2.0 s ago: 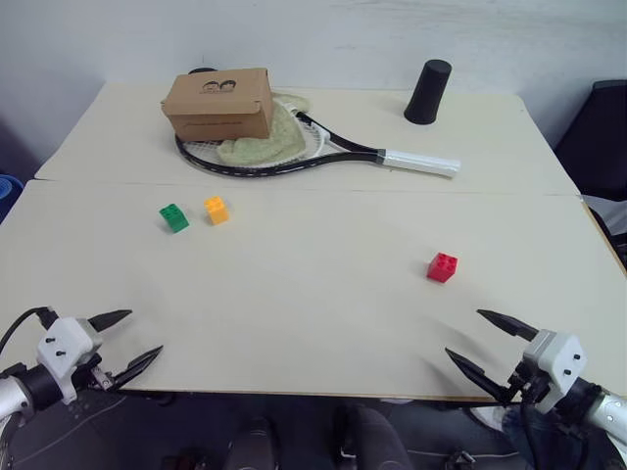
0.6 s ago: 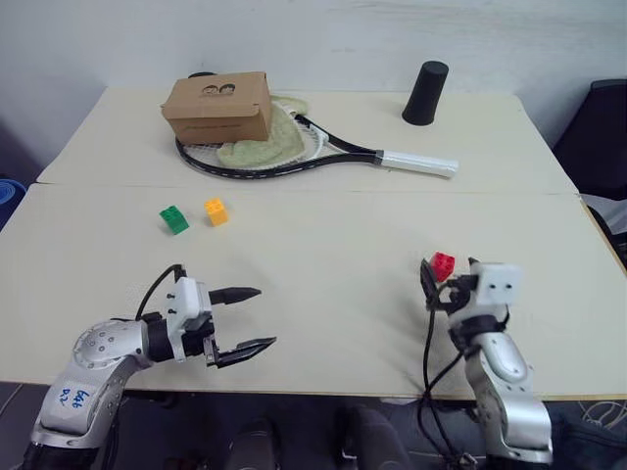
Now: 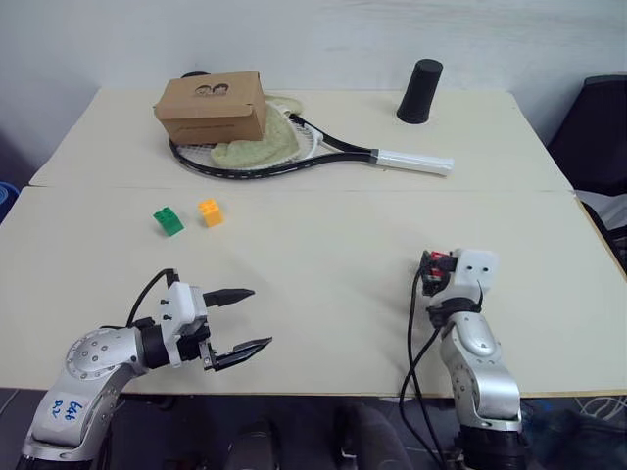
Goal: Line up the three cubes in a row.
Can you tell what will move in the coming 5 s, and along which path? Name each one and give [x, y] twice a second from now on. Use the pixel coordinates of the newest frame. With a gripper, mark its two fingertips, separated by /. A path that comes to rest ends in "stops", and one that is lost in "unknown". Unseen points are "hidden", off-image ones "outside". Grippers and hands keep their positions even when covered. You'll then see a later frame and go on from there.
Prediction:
red cube: [438, 264] [360, 264] [346, 303] [344, 304] [351, 303] [351, 304] [351, 303] [351, 302] stops
green cube: [168, 221] [164, 222] [168, 220] [164, 222] [175, 217] [173, 217] [171, 217] [173, 218] [177, 218] [222, 248] [296, 297]
yellow cube: [210, 212] [206, 213] [210, 211] [206, 213] [217, 210] [215, 209] [213, 209] [215, 209] [215, 209] [218, 208] [222, 207]
left gripper: [255, 292]/[272, 338] [243, 290]/[263, 335] [231, 296]/[254, 339] [183, 297]/[214, 333] [107, 264]/[149, 285] [119, 202]/[156, 219] [169, 201]/[198, 222] [170, 205]/[199, 223] [173, 210]/[189, 222] [221, 238]/[229, 254] [300, 283]/[299, 307]
right gripper: [452, 252]/[425, 251] [352, 246]/[346, 266] [333, 288]/[335, 308] [339, 243]/[338, 291] [393, 251]/[383, 296] [415, 245]/[399, 292] [418, 246]/[398, 300] [429, 259]/[407, 312] [431, 254]/[407, 307] [431, 262]/[410, 318] [432, 285]/[420, 345]

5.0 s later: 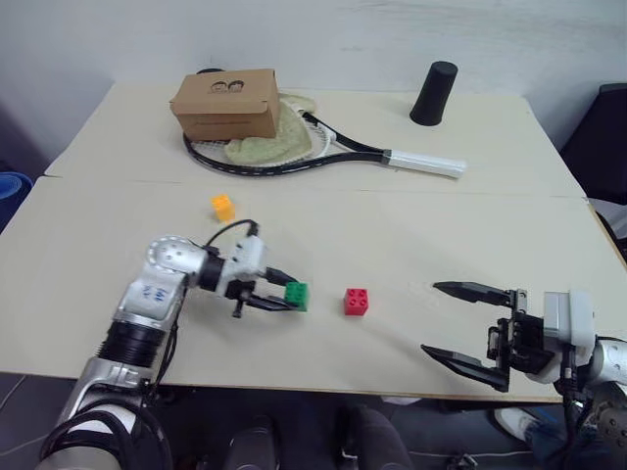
green cube: [296, 297] [303, 301] [307, 298] [300, 299] [312, 297] stops
yellow cube: [222, 207] [226, 207] [223, 207] [215, 210] [231, 206] [231, 206] hidden hidden [204, 202] [237, 264] [257, 300]
left gripper: [300, 283]/[299, 307] [305, 286]/[306, 312] [310, 278]/[308, 312] [164, 262]/[189, 292] [105, 231]/[151, 230] [172, 207]/[210, 207] [213, 197]/[255, 192] [222, 197]/[244, 197] [219, 191]/[229, 210] [256, 257]/[256, 277] [274, 291]/[270, 314]
right gripper: [432, 285]/[420, 345] [426, 280]/[412, 338] [425, 279]/[409, 335] [415, 283]/[404, 336] [418, 258]/[397, 305] [416, 248]/[391, 292] [412, 243]/[385, 285] [411, 243]/[384, 285] [413, 253]/[393, 302] [410, 264]/[395, 317] [410, 269]/[395, 324]

